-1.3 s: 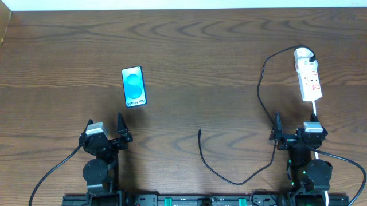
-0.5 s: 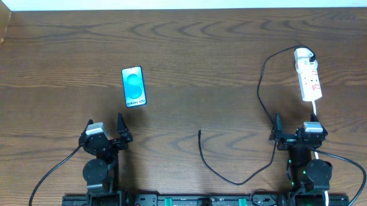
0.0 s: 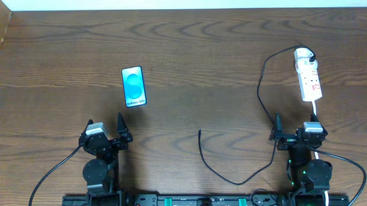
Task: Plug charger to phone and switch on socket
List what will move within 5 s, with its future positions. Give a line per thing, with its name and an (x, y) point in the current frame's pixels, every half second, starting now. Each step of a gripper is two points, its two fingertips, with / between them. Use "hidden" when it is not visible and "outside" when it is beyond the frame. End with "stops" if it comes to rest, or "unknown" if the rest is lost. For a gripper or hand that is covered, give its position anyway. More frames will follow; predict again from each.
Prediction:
robot's left gripper: (92, 120)/(119, 115) (92, 120)/(119, 115) (92, 120)/(120, 115) (92, 120)/(119, 115) (92, 120)/(120, 115) (92, 120)/(119, 115) (92, 120)/(119, 115) (92, 120)/(119, 115) (95, 119)/(122, 115) (97, 116)/(123, 112) (90, 94)/(118, 90)

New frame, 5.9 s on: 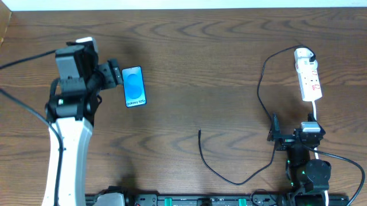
robot's left gripper: (90, 66)/(118, 62) (104, 59)/(131, 57) (108, 63)/(134, 60) (112, 75)/(136, 72) (116, 84)/(139, 82) (122, 82)/(138, 80) (118, 81)/(143, 78) (119, 82)/(144, 79) (120, 88)/(144, 84) stops

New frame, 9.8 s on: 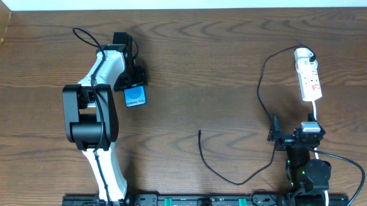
blue-screen smartphone: (134, 86) (133, 87) (133, 87) (132, 86) (131, 84) (133, 81) (149, 78) (168, 73) (176, 68) stops
robot's left gripper: (124, 88)/(141, 85) (124, 88)/(141, 85) (123, 89)/(141, 86) (122, 89)/(140, 86) (122, 90)/(140, 87) (121, 84)/(139, 80) (144, 80)/(160, 74) (164, 76)/(174, 64) (174, 74)/(178, 57) (173, 73)/(175, 52) (174, 72)/(175, 51)

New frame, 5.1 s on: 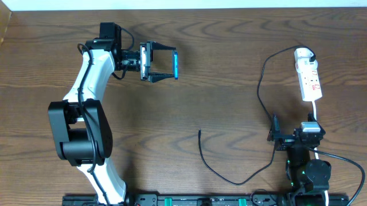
blue-screen smartphone: (175, 65) (175, 64) (175, 64) (175, 64) (175, 64) (175, 64) (175, 65) (171, 66) (168, 68) (165, 70) (167, 73)
robot's left gripper: (174, 72)/(175, 50) (174, 72)/(175, 50) (174, 72)/(175, 50) (174, 72)/(175, 50) (174, 72)/(175, 50) (174, 72)/(175, 50) (174, 72)/(175, 50) (174, 72)/(174, 50) (168, 75)/(171, 55) (162, 78)/(168, 60) (165, 81)/(174, 64)

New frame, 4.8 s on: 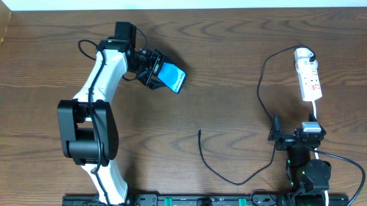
blue-screen smartphone: (167, 74) (168, 73) (170, 70) (175, 69) (180, 68) (186, 68) (197, 73) (207, 76) (216, 80) (220, 82) (221, 83)
robot's left gripper: (165, 81)/(174, 64) (166, 79)/(174, 63) (168, 75)/(177, 59) (172, 72)/(180, 55) (178, 72)/(186, 55) (184, 75)/(193, 58) (196, 80)/(206, 64) (205, 83)/(214, 66) (214, 89)/(224, 72) (218, 90)/(229, 73) (220, 91)/(230, 74)
robot's right gripper: (276, 114)/(309, 114) (278, 111)/(312, 112) (275, 110)/(307, 109) (265, 88)/(294, 86) (238, 72)/(255, 75) (217, 81)/(231, 81) (213, 83)/(228, 82) (214, 83)/(229, 84) (219, 83)/(227, 84) (222, 84)/(226, 84) (224, 84)/(226, 84)

